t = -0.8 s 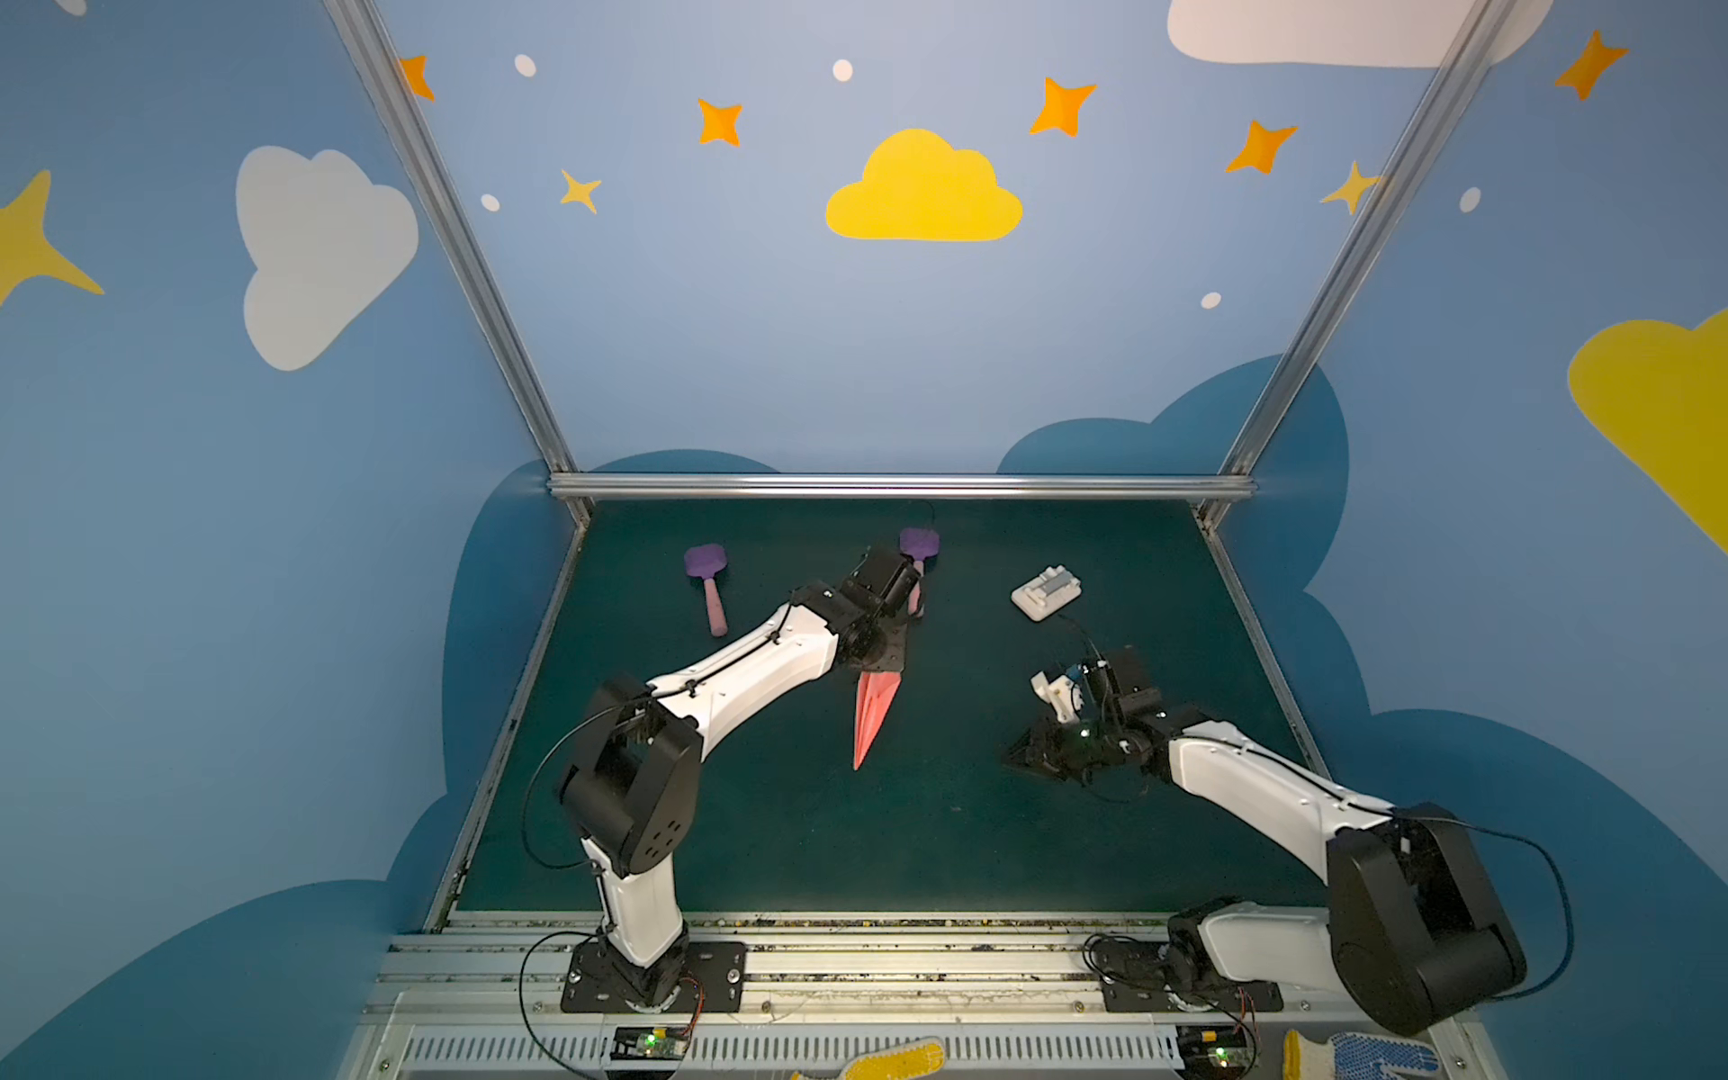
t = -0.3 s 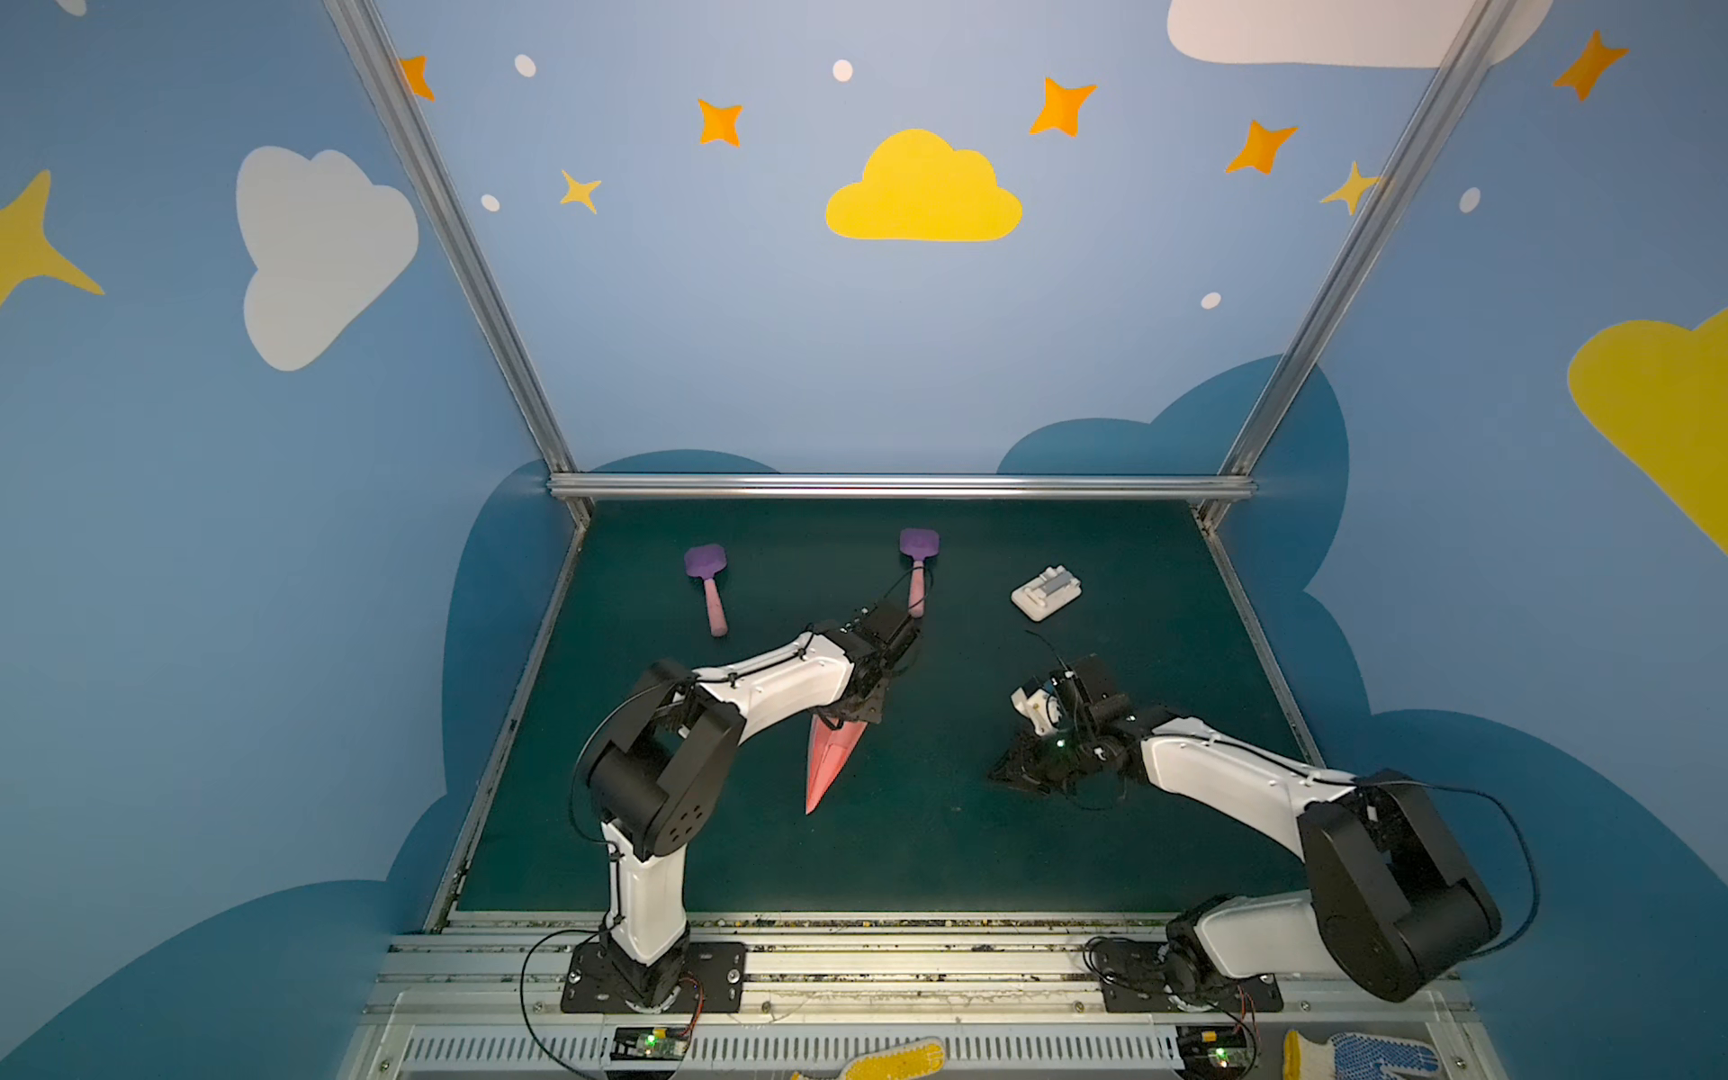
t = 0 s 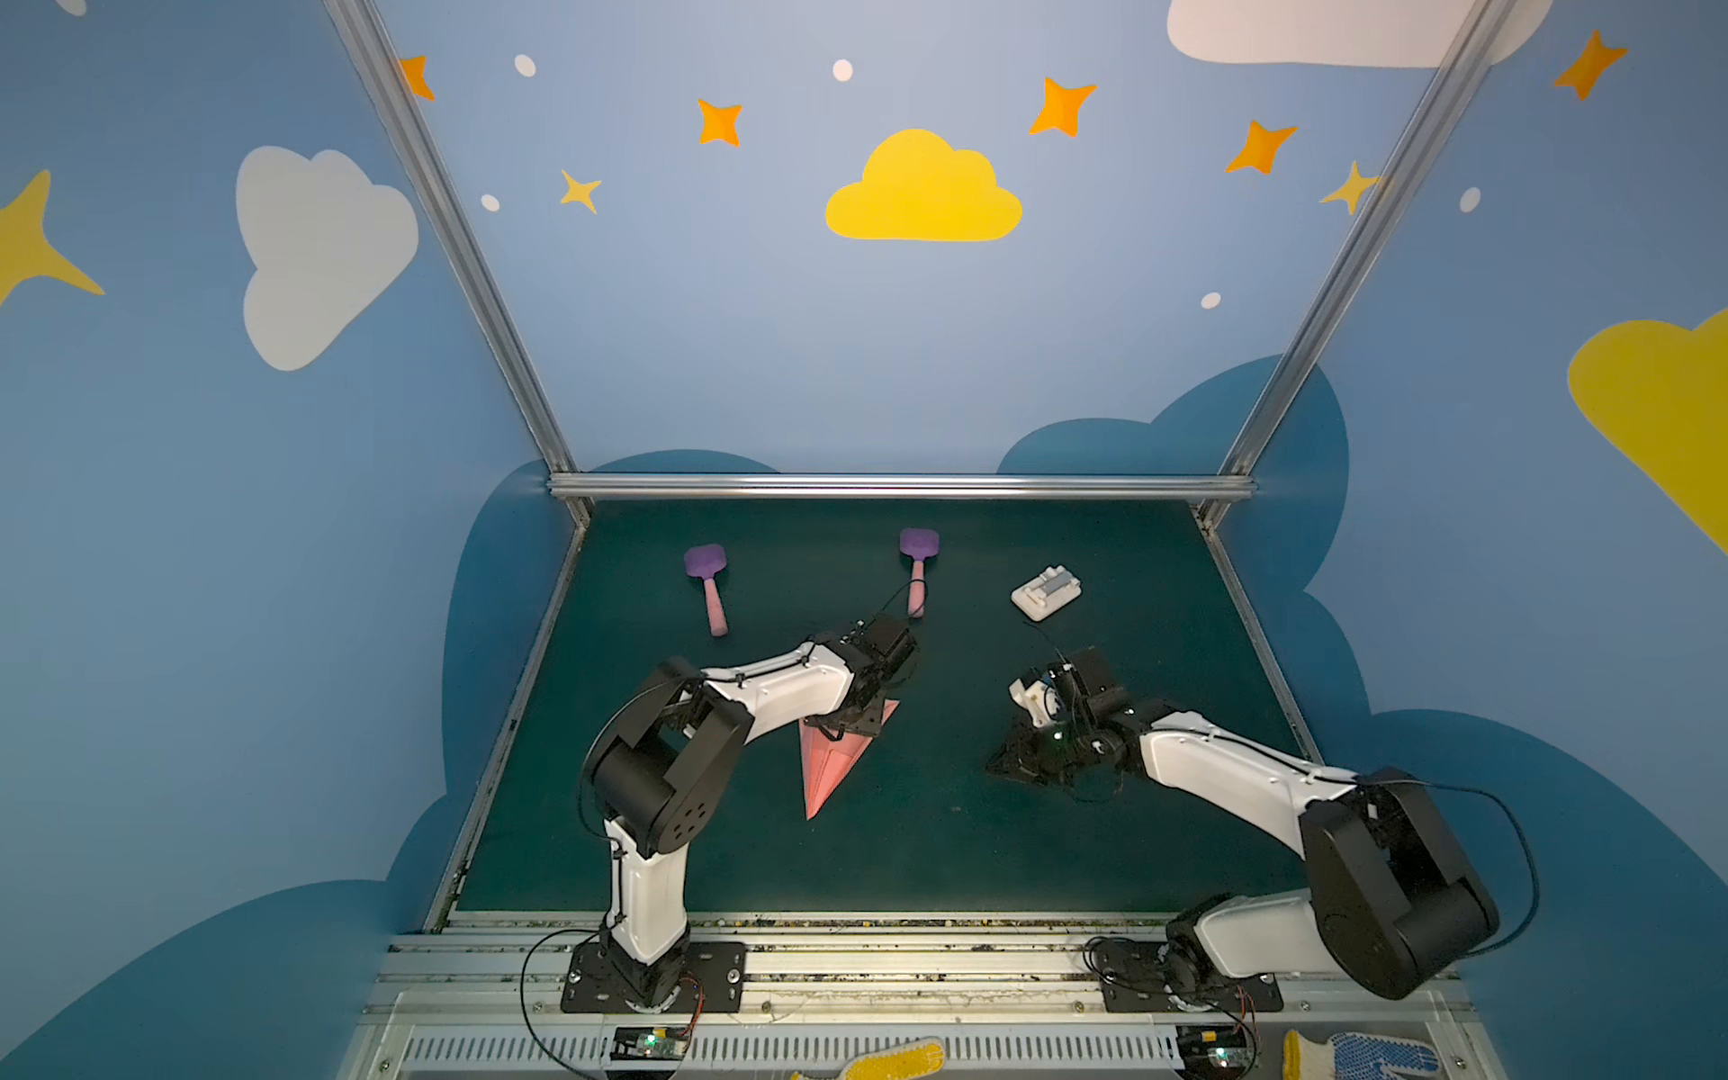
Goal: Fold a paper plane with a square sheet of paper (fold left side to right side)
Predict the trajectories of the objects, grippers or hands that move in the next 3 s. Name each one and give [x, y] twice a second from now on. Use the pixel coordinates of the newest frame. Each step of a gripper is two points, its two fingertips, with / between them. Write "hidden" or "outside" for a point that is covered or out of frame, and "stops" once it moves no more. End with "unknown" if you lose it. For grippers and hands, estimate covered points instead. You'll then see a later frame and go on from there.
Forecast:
robot's left gripper: [825, 708]/[861, 718] [831, 685]/[874, 695] [794, 613]/[866, 619] [622, 656]/[696, 631] [612, 687]/[677, 663] [652, 664]/[715, 656] [661, 659]/[723, 654]
robot's right gripper: [986, 767]/[986, 768] [987, 769]/[987, 769] [987, 737]/[1020, 747] [1110, 673]/[1177, 686] [1130, 677]/[1196, 690] [1108, 660]/[1169, 666] [1105, 654]/[1166, 659]

